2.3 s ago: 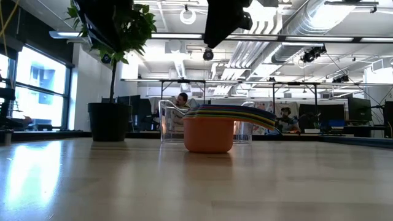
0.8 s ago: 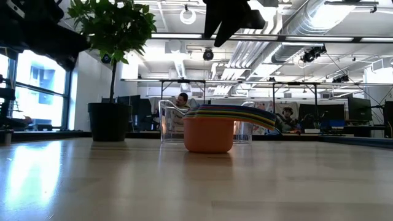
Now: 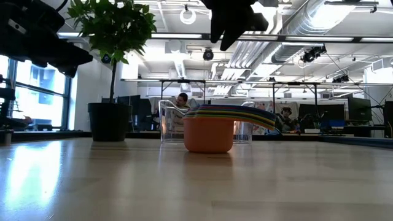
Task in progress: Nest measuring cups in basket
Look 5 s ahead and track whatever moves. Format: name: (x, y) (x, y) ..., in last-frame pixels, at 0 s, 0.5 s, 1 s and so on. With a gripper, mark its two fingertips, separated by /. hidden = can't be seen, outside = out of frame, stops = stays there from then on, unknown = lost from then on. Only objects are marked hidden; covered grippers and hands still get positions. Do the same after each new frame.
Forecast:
stack of colorful measuring cups: (219, 128) (219, 128) (219, 128) (219, 128) (219, 128) (219, 128) (218, 128) (212, 126) (214, 127) (216, 127) (212, 121)
robot's right gripper: (214, 44)/(222, 51) (223, 50)/(228, 56) (245, 65)/(245, 70) (242, 92)/(242, 99) (236, 104)/(238, 111) (236, 123)/(240, 124) (239, 133)/(243, 133) (240, 133)/(244, 133) (243, 133)/(247, 133) (244, 133)/(247, 132) (241, 128)/(244, 128)

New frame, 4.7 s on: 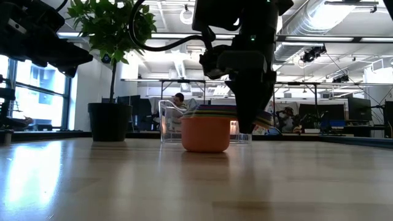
stack of colorful measuring cups: (216, 127) (210, 118) (203, 106) (199, 83) (201, 79) (202, 100) (204, 118) (206, 124) (208, 125) stops
robot's right gripper: (243, 133)/(247, 132) (237, 123)/(240, 123) (228, 108)/(232, 108) (218, 84)/(221, 86) (216, 81)/(219, 82) (214, 101)/(216, 102) (214, 123)/(217, 123) (218, 124)/(222, 124) (218, 124)/(224, 124) (214, 98)/(223, 101) (218, 56)/(224, 63)

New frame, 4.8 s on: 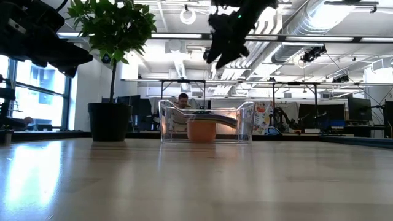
robot's right gripper: (208, 65)/(215, 71) (248, 52)/(253, 59) (284, 41)/(280, 52) (304, 42)/(295, 54) (299, 69)/(295, 81) stops

